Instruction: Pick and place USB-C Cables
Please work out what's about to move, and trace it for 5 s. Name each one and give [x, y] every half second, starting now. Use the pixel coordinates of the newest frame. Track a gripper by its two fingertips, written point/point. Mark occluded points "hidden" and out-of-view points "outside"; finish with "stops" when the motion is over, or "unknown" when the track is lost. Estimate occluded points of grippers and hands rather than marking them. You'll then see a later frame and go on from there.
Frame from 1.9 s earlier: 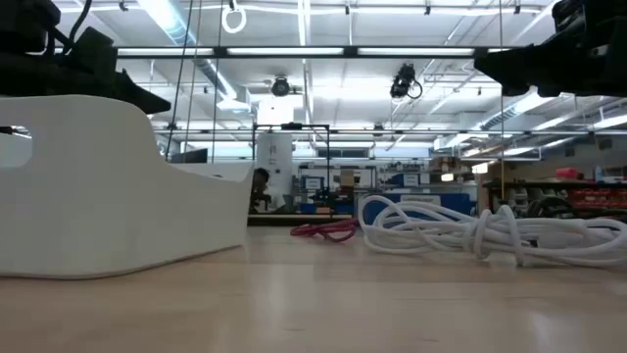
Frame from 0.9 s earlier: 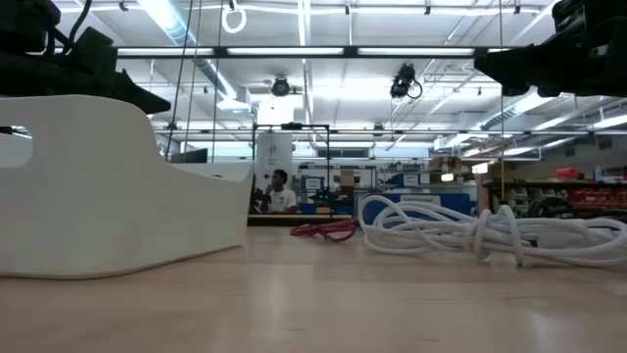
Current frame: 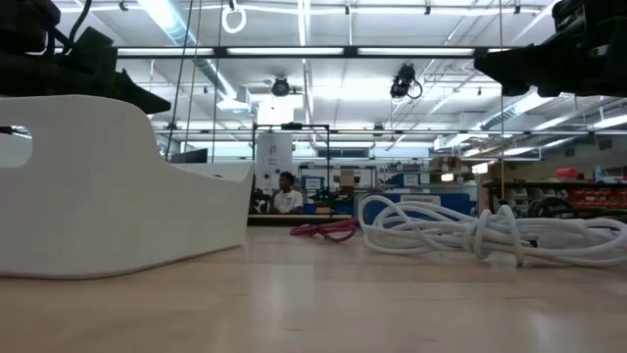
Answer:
robot's right gripper: [482, 62]/[472, 66] [482, 62]/[472, 66] [482, 57]/[473, 61] [474, 31]/[471, 47] outside/[476, 15] outside/[458, 9] [402, 33]/[405, 51] [385, 66]/[391, 82] [429, 84]/[434, 105] [496, 122]/[503, 134] [527, 174]/[537, 182]

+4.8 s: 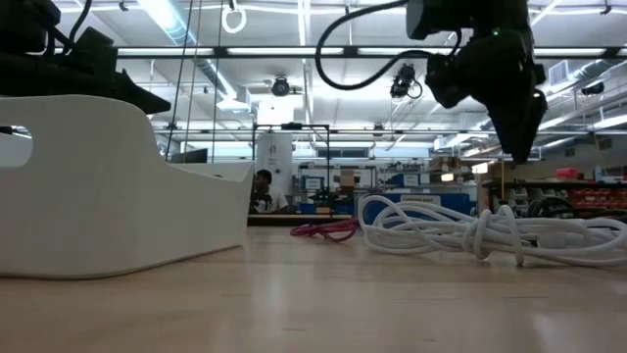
black coiled cable: [573, 216] [573, 216] [572, 217] [546, 209] [444, 144] [352, 59] [289, 12] [249, 3] hidden [203, 10] [192, 19]
robot's right gripper: [513, 156]/[523, 164] [538, 201]/[549, 207] [535, 225]/[548, 230] [553, 236]/[559, 238] [470, 161]/[477, 167] [326, 43]/[333, 61] outside outside outside outside outside

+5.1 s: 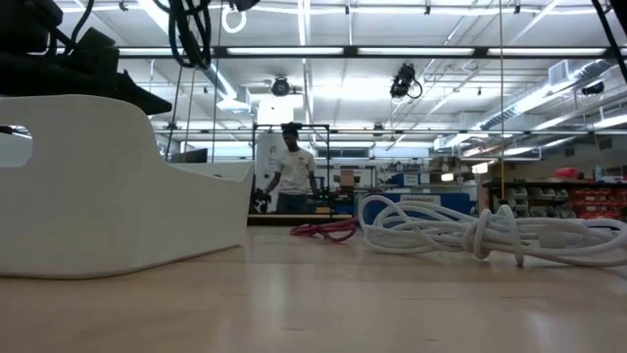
black coiled cable: [189, 22] [191, 48] [179, 4] hidden hidden hidden [78, 107] [74, 146] [69, 167] [68, 166] [63, 162]
robot's right gripper: outside [194, 71]/[190, 74] outside outside [133, 12]/[131, 18] [178, 136]/[166, 130] [174, 191]/[163, 180] [178, 206]/[159, 184] [182, 163]/[162, 144] [109, 162]/[105, 147] [116, 92]/[115, 80]

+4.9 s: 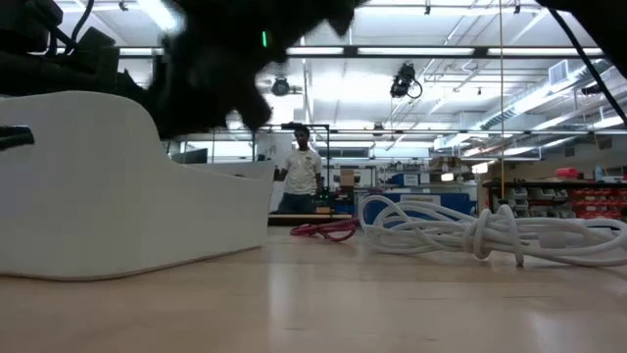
red coiled cable: [325, 229] [325, 229] [325, 229] [325, 229] [317, 229] [314, 229] [303, 182] [283, 95] [271, 10] hidden [196, 26]
robot's right gripper: [121, 141]/[118, 124] [206, 87]/[211, 89] [303, 182]/[308, 187] [319, 231]/[326, 229] [311, 235]/[316, 235] [316, 235]/[317, 235] [308, 189]/[308, 189] [277, 93]/[277, 93] outside outside outside

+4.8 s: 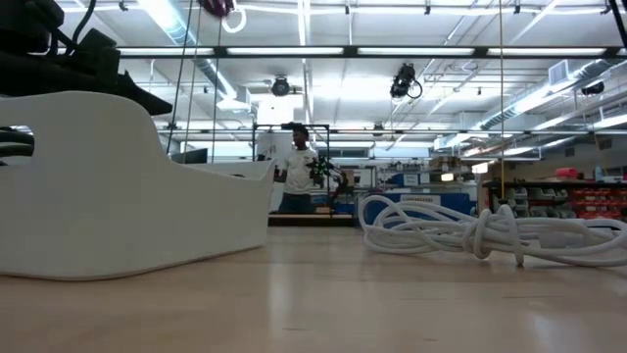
red coiled cable: [216, 5] [168, 58] hidden hidden hidden hidden hidden hidden hidden hidden hidden
robot's right gripper: outside [157, 47]/[156, 46] [167, 141]/[164, 138] [191, 164]/[182, 147] [145, 45]/[148, 53] [213, 104]/[212, 109] [383, 121]/[364, 133] [470, 204]/[430, 217] [473, 202]/[438, 217] [412, 216]/[390, 216] [412, 175]/[390, 181]

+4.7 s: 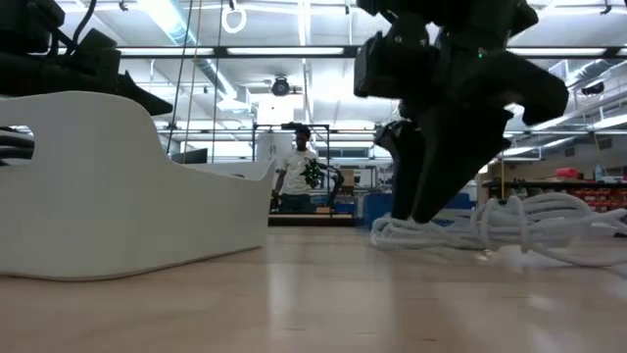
white coiled cable: [502, 228] [497, 230] [493, 232] [489, 233] [484, 232] [479, 231] [428, 178] [365, 112] [302, 46] hidden hidden
robot's right gripper: [420, 222]/[398, 221] [423, 177]/[404, 185] [425, 185]/[406, 199] [437, 178]/[415, 191] [448, 191]/[426, 209] [418, 210]/[396, 224] [419, 244]/[405, 247] [406, 228]/[403, 229] [266, 28]/[265, 31] outside outside

